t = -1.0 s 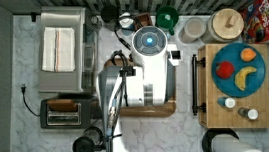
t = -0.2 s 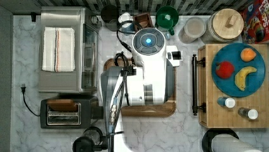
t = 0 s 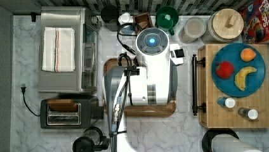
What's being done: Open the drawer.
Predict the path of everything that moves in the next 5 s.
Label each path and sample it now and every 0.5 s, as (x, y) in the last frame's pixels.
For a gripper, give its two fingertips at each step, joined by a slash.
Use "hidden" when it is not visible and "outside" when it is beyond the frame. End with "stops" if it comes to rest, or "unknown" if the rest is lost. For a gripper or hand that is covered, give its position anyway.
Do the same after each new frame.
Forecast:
gripper: (163, 77)/(145, 66) (180, 74)/(159, 71) (208, 70)/(186, 66) (212, 73)/(191, 69) (206, 76)/(187, 73) (202, 77)/(183, 75) (199, 81)/(181, 79) (202, 82)/(185, 80) (198, 84)/(181, 81) (198, 86)/(181, 82) (197, 83)/(181, 78)

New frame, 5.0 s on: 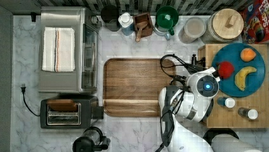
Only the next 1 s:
wooden drawer with black handle: (226, 86) (211, 86) (187, 86)
gripper: (197, 83)/(181, 78) (185, 82)/(169, 76) (158, 80)/(142, 78)

